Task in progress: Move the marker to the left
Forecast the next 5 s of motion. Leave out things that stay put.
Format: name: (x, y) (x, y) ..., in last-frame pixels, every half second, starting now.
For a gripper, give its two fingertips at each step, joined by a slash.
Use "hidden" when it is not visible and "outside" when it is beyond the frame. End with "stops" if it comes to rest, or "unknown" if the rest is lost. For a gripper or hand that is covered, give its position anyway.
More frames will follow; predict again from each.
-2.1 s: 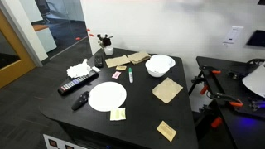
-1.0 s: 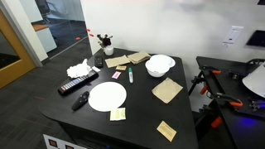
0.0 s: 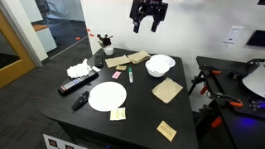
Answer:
gripper: (152, 31)/(136, 32) (146, 49)/(128, 49) (142, 60)/(125, 60) (142, 63)/(126, 63) (141, 64)/(126, 64) (140, 66)/(126, 66) (141, 65)/(126, 66) (140, 67)/(126, 67) (138, 69)/(124, 70) (135, 72)/(127, 73) (133, 73)/(129, 74)

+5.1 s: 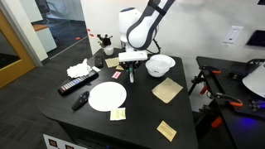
white marker with green cap: (131, 75) (132, 74) (137, 79) (145, 89) (149, 97) (149, 100) (149, 104) (142, 106) stops
gripper: (133, 73)/(130, 74) (133, 72)/(129, 73) (137, 75)/(133, 77) (145, 86)/(141, 87) (148, 92)/(144, 94) (151, 96)/(146, 98) (149, 99)/(144, 101) (142, 102)/(138, 103) (144, 97)/(131, 100) (144, 86)/(126, 88) (147, 72)/(128, 75)

